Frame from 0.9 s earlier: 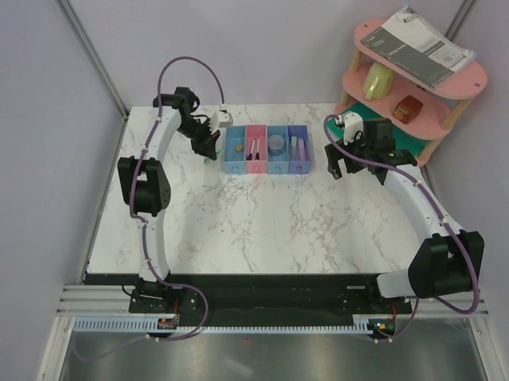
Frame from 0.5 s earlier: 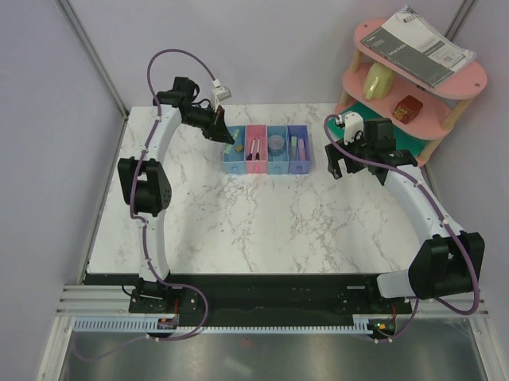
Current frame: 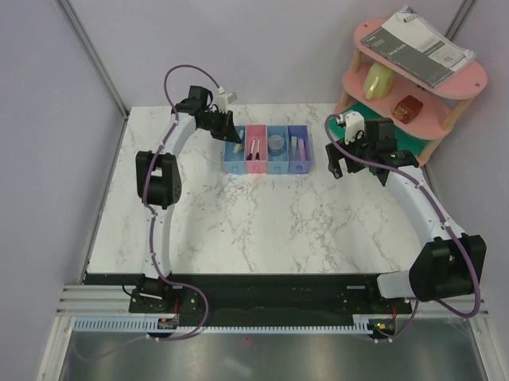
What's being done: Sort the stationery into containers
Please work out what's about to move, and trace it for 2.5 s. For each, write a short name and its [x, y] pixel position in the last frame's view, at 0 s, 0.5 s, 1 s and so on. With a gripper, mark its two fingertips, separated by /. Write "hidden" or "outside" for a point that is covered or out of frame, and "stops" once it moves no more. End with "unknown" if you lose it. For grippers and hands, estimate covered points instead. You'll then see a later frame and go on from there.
robot's left gripper: [239, 141]/[240, 141] [236, 140]/[246, 143] [223, 121]/[239, 129] [188, 162]/[210, 178] [185, 173]/[208, 187] [185, 173]/[208, 187]
robot's right gripper: [329, 168]/[352, 156] [330, 167]/[352, 155] [334, 167]/[358, 154] [346, 167]/[374, 155] [350, 172]/[379, 158] [351, 174]/[380, 159]

